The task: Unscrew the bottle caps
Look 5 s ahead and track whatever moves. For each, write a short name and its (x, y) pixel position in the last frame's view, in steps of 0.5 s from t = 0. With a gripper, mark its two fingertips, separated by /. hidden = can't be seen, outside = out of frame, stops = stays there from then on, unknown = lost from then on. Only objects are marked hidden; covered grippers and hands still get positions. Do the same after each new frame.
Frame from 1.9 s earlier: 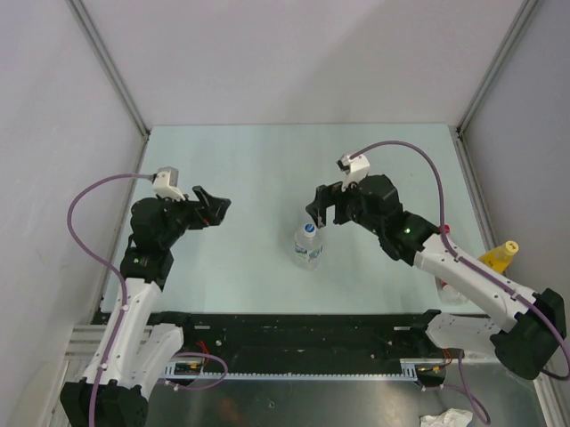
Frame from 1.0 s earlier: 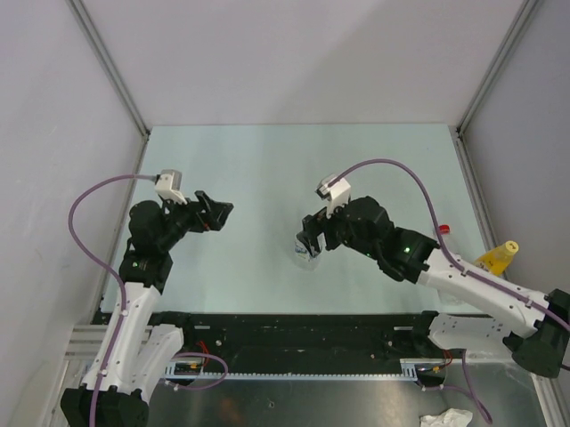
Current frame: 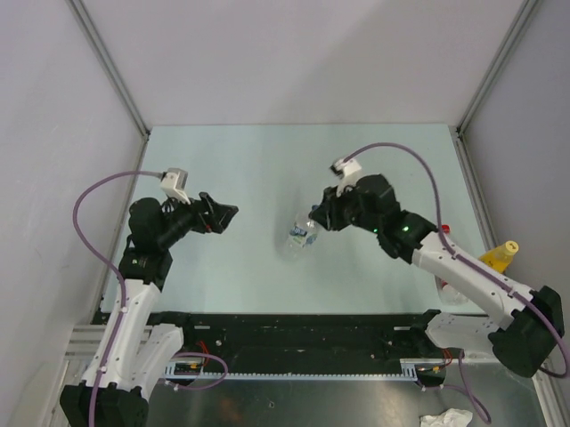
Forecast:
clear water bottle with blue-green label: (301, 234) (298, 233) (297, 236) (297, 231) (297, 226) (298, 224) (300, 217) (300, 209) stops
white and blue bottle cap: (315, 210) (317, 203) (318, 200) (317, 196) (319, 192) (320, 190) (320, 183) (315, 176) stops
robot's left gripper: (212, 203)/(236, 207) (255, 212)/(270, 228) (278, 226)/(283, 248) (286, 233)/(289, 256) (288, 234)/(293, 256) (293, 240)/(296, 255) (293, 230)/(301, 245) (281, 222)/(298, 236) (276, 220)/(295, 234) stops
robot's right gripper: (312, 214)/(318, 211) (317, 204)/(320, 201) (317, 203)/(317, 200) (318, 198)/(318, 195) (319, 194)/(320, 191) (320, 193)/(321, 190) (327, 176)/(338, 169) (321, 175)/(336, 174) (314, 177)/(325, 179) (311, 174)/(320, 178) (307, 172)/(315, 176)

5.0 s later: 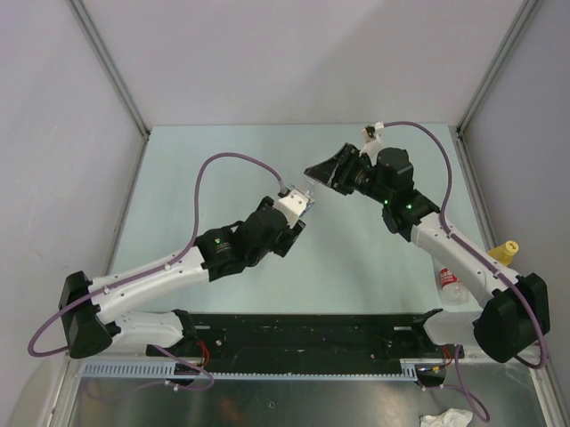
clear water bottle with blue-green label: (298, 206) (297, 205) (297, 204) (296, 212) (302, 232) (304, 241) (299, 232) (296, 215) (297, 207) (302, 206) (304, 207)
white and blue bottle cap: (311, 176) (309, 175) (308, 173) (312, 180) (322, 196) (326, 203) (319, 192) (311, 178) (312, 172) (316, 173) (318, 176)
robot's left gripper: (272, 219)/(291, 233) (270, 217)/(290, 230) (269, 216)/(289, 229) (280, 223)/(298, 240) (299, 238)/(307, 259) (310, 257)/(308, 280) (304, 238)/(306, 261) (289, 225)/(300, 243) (281, 220)/(298, 235) stops
robot's right gripper: (305, 171)/(314, 176) (308, 171)/(310, 172) (305, 169)/(309, 170) (307, 176)/(309, 174) (315, 195)/(313, 188) (325, 212)/(321, 202) (335, 203)/(327, 178) (333, 180)/(334, 160) (323, 166)/(332, 164) (316, 167)/(328, 172) (311, 173)/(323, 178)

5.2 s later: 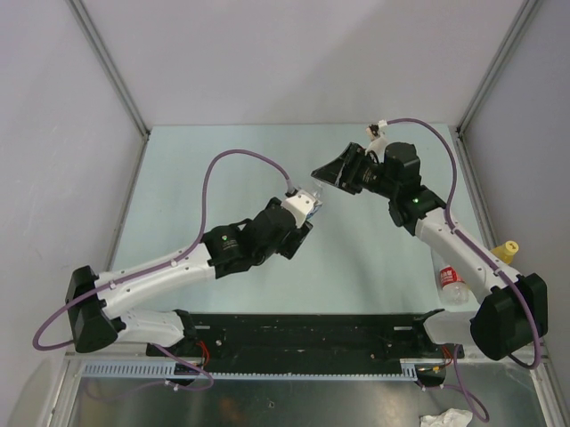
clear water bottle with blue-green label: (305, 207) (306, 207) (308, 209) (309, 216) (310, 231) (308, 244) (301, 237) (297, 224) (297, 212) (302, 209) (304, 208)
white and blue bottle cap: (318, 178) (318, 179) (320, 179) (323, 183) (328, 193) (330, 204) (321, 199) (313, 188) (310, 178) (315, 178) (315, 180)
robot's left gripper: (279, 223)/(298, 237) (279, 223)/(298, 237) (283, 223)/(302, 237) (293, 227)/(309, 243) (311, 242)/(316, 263) (315, 255)/(313, 278) (304, 243)/(304, 264) (296, 236)/(302, 255) (286, 226)/(302, 241) (280, 225)/(299, 238) (279, 225)/(298, 238)
robot's right gripper: (313, 173)/(322, 178) (314, 175)/(319, 177) (316, 174)/(320, 175) (316, 176)/(319, 173) (320, 191)/(320, 184) (324, 210)/(321, 199) (327, 212)/(320, 180) (324, 187)/(324, 164) (308, 172)/(321, 165) (310, 174)/(324, 175) (313, 175)/(318, 177)

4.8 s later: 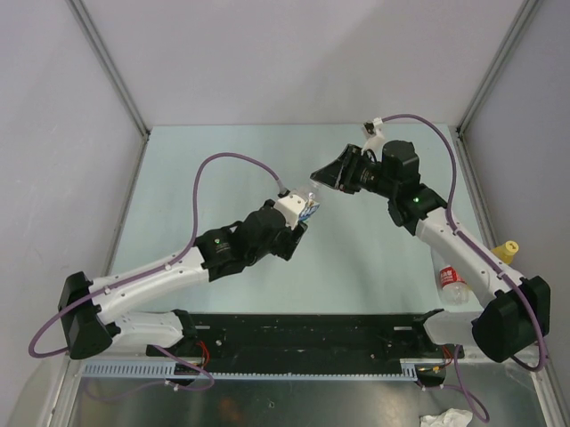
clear water bottle with blue-green label: (304, 208) (304, 208) (305, 211) (305, 227) (308, 245) (306, 241) (303, 226) (300, 214) (304, 207) stops
white and blue bottle cap: (315, 180) (315, 180) (318, 178) (323, 187) (331, 207) (328, 203) (321, 189) (316, 179) (320, 177) stops
robot's left gripper: (279, 225)/(298, 239) (280, 225)/(298, 238) (288, 224)/(305, 239) (302, 238)/(310, 257) (312, 256)/(310, 278) (310, 250)/(308, 273) (302, 237)/(306, 257) (291, 225)/(304, 242) (283, 220)/(300, 236) (278, 217)/(296, 233) (278, 217)/(296, 233)
robot's right gripper: (313, 175)/(319, 177) (312, 175)/(318, 176) (314, 172)/(318, 170) (319, 188)/(320, 180) (329, 209)/(327, 197) (332, 210)/(330, 180) (336, 200)/(340, 165) (324, 175)/(335, 159) (319, 170)/(330, 166) (319, 172)/(326, 171) (319, 172)/(322, 172)

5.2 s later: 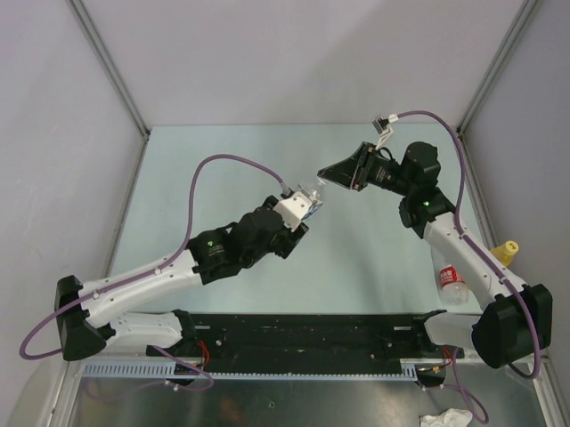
clear water bottle with blue-green label: (305, 206) (309, 213) (311, 229) (313, 248) (312, 255) (309, 254) (306, 248) (305, 246) (305, 245) (302, 243) (299, 237)
white and blue bottle cap: (322, 178) (326, 181) (332, 194) (338, 211) (338, 218) (333, 218) (334, 241) (342, 275) stops
robot's left gripper: (279, 218)/(298, 234) (292, 224)/(307, 241) (310, 240)/(316, 262) (316, 263)/(312, 285) (317, 269)/(310, 291) (312, 265)/(306, 286) (310, 259)/(305, 281) (310, 256)/(306, 278) (309, 257)/(306, 278) (306, 254)/(304, 275) (303, 251)/(303, 273)
robot's right gripper: (319, 173)/(322, 172) (322, 174)/(324, 172) (328, 191)/(328, 184) (334, 214)/(332, 203) (337, 220)/(334, 209) (337, 220)/(332, 181) (333, 215)/(329, 178) (329, 214)/(325, 180) (321, 215)/(315, 184) (314, 213)/(309, 190) (312, 215)/(304, 186)

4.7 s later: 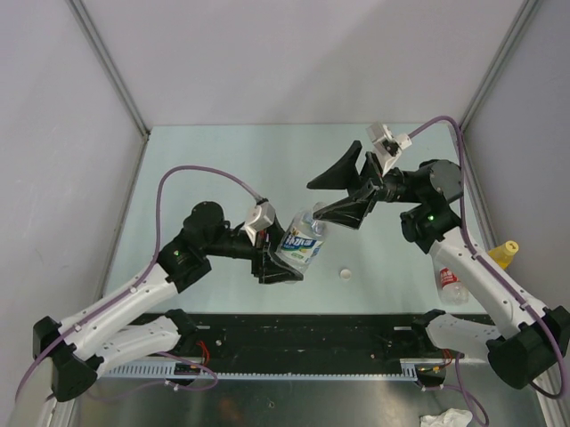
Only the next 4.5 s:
clear water bottle with blue-green label: (301, 243) (298, 231) (297, 230) (299, 231) (300, 232) (305, 226) (312, 203) (317, 180) (321, 182) (321, 186)
robot's left gripper: (304, 252)/(303, 274) (302, 241)/(305, 263) (301, 237)/(305, 258) (300, 238)/(304, 259) (290, 220)/(303, 250) (266, 205)/(288, 230) (268, 207)/(291, 229) (271, 208)/(294, 230) (274, 211)/(296, 233) (274, 213)/(296, 235)
robot's right gripper: (313, 214)/(307, 186) (312, 225)/(302, 191) (307, 216)/(301, 193) (305, 204)/(303, 194) (303, 206)/(302, 197) (303, 199)/(306, 191) (310, 178)/(317, 173) (317, 156)/(325, 154) (316, 160)/(327, 157) (303, 161)/(331, 151)

